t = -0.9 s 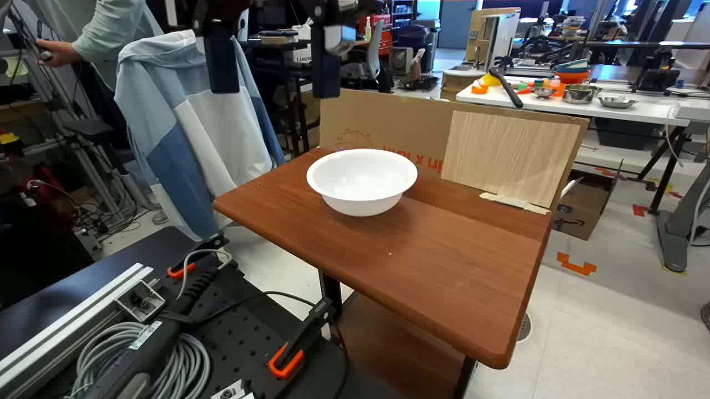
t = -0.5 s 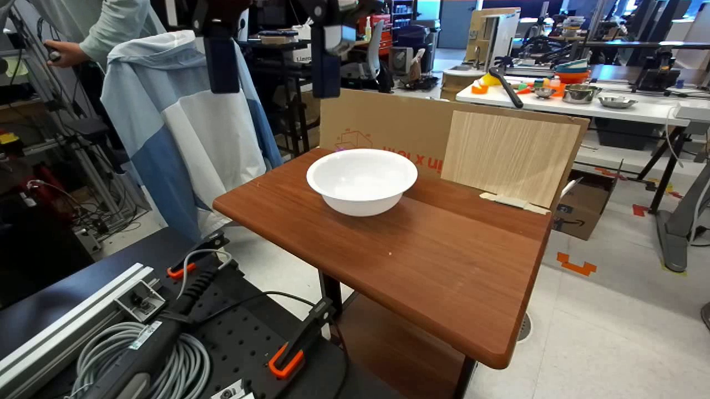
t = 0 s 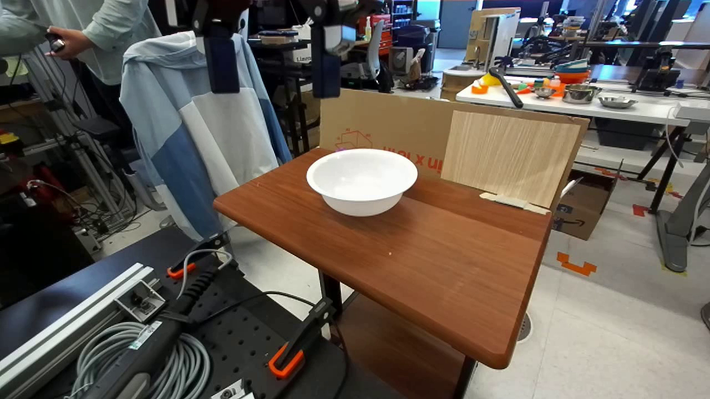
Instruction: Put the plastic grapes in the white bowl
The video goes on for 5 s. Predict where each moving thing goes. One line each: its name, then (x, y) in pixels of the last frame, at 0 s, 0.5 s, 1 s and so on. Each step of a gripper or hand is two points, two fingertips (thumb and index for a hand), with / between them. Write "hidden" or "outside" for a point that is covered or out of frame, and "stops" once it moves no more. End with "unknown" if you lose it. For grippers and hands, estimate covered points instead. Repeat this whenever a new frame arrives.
human hand on the left: (54, 37)/(57, 43) (22, 12)/(27, 20) (29, 7)/(34, 14) (38, 3)/(43, 9) stops
human hand on the right: (49, 30)/(48, 52) (26, 10)/(21, 30) (28, 11)/(26, 25) (31, 12)/(32, 22) (31, 10)/(33, 19) (30, 10)/(32, 19) (29, 11)/(32, 20) stops
gripper: (325, 97)/(230, 94) (328, 59)/(258, 56) (322, 83)/(277, 73) (343, 114)/(310, 103) (334, 121)/(305, 111) (340, 133)/(312, 124) (346, 147)/(319, 139) (346, 148)/(320, 140) (342, 148)/(316, 141) (360, 140)/(336, 132) (361, 152)/(340, 142)

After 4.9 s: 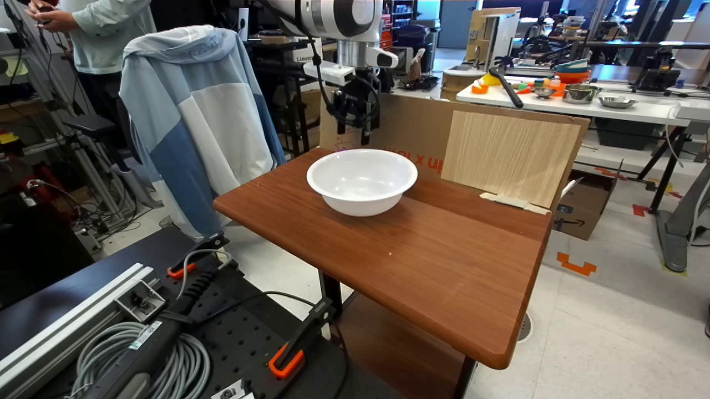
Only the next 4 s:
purple plastic grapes: hidden hidden (344, 158) (341, 129) (341, 106) (368, 177) (379, 204) (383, 204) (387, 204)
gripper: (364, 146)/(342, 136) (356, 163)/(336, 152) (349, 167)/(339, 161) (348, 142)/(338, 136) (351, 112)/(339, 105) (378, 191)/(367, 179) (379, 217)/(359, 192) (380, 218)/(358, 190) (389, 199)/(365, 171)

